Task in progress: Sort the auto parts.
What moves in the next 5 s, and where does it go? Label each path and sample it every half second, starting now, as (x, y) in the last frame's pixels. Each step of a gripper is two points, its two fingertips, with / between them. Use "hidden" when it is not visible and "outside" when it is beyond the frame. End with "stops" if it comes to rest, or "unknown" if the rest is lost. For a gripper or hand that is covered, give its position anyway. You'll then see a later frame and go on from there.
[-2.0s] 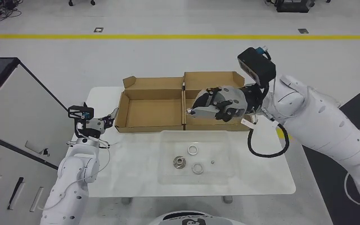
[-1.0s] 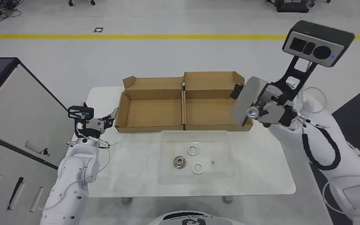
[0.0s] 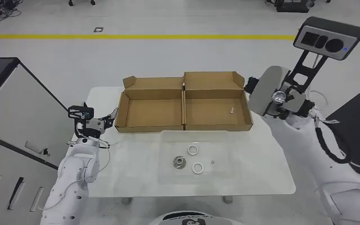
small silver bolt: (279, 97) (301, 90) (271, 92) (282, 93) (301, 94) (290, 90) (243, 71) (227, 62) (227, 69) (229, 87) (226, 99)
robot's right gripper: (268, 94)/(267, 94) (285, 89)/(284, 89) (263, 88)/(262, 88) (271, 90)/(270, 90) (289, 92)/(287, 91) (289, 91)/(287, 91) (239, 69)/(239, 68) (228, 60)/(228, 60) (230, 68)/(230, 68) (231, 86)/(231, 86) (228, 98)/(228, 98)

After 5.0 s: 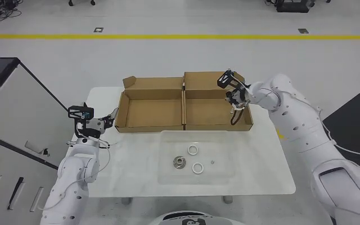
small silver bolt: (226, 99) (223, 108) (222, 109) (223, 110) (222, 111) (220, 113) (217, 112) (214, 112) hidden (209, 106) (210, 105)
robot's right gripper: (228, 98)/(228, 98) (225, 107)/(225, 107) (224, 108)/(224, 108) (225, 109)/(225, 108) (224, 111)/(224, 111) (222, 114)/(225, 111) (216, 112)/(226, 102) (211, 112)/(225, 90) (213, 128)/(223, 98) (215, 154)/(213, 119) (218, 157)/(214, 122)

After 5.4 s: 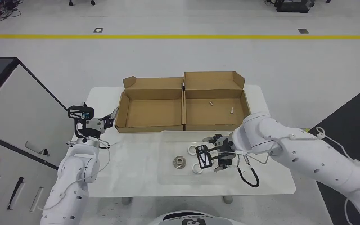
small silver bolt: (213, 163) (213, 163) (213, 163) (213, 163) (213, 163) (213, 163) (212, 162) (208, 159) (205, 156) (201, 143) (187, 118)
robot's right gripper: (217, 172)/(208, 137) (218, 170)/(211, 142) (214, 166)/(210, 150) (213, 166)/(210, 150) (213, 166)/(212, 151) (214, 166)/(212, 152) (213, 163)/(212, 156) (208, 157)/(208, 157) (206, 153)/(206, 152) (202, 132)/(202, 132) (185, 118)/(185, 117)

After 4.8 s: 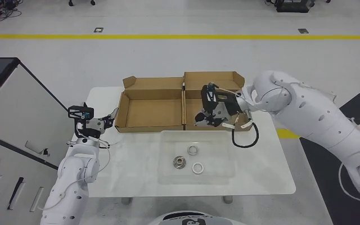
small silver bolt: (196, 124) (173, 107) (196, 110) (208, 112) (254, 102) (249, 97) (254, 95) (269, 96) (238, 110) (249, 103) (269, 91)
robot's right gripper: (196, 122)/(196, 121) (173, 104)/(173, 104) (193, 101)/(193, 101) (206, 108)/(205, 108) (242, 97)/(241, 97) (255, 88)/(254, 88) (227, 97)/(226, 96) (294, 80)/(292, 79) (241, 102)/(240, 102) (270, 98)/(269, 98) (305, 83)/(304, 83)

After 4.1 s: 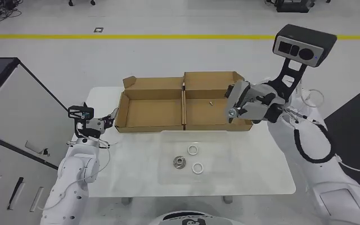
small silver bolt: (232, 113) (253, 101) (274, 88) (294, 76) (238, 59) (223, 57) (224, 74) (223, 93) (223, 107) (225, 112) (227, 114)
robot's right gripper: (228, 107)/(227, 107) (285, 93)/(284, 92) (305, 83)/(304, 83) (284, 74)/(283, 73) (239, 57)/(239, 57) (223, 53)/(223, 53) (227, 73)/(227, 73) (226, 94)/(226, 93) (224, 107)/(224, 106) (228, 111)/(228, 111) (229, 115)/(229, 114)

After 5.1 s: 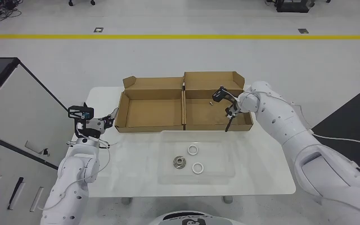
robot's left gripper: (83, 105)/(119, 109) (83, 105)/(119, 109) (83, 105)/(119, 109) (83, 105)/(119, 109) (83, 105)/(119, 109) (83, 105)/(119, 109) (83, 105)/(119, 109) (101, 95)/(136, 111) (137, 99)/(161, 129) (172, 110)/(185, 145) (187, 126)/(195, 163)
robot's right gripper: (229, 115)/(229, 115) (227, 117)/(231, 113) (220, 110)/(232, 98) (212, 99)/(232, 77) (231, 100)/(238, 77) (288, 109)/(276, 89) (291, 109)/(278, 90) stops

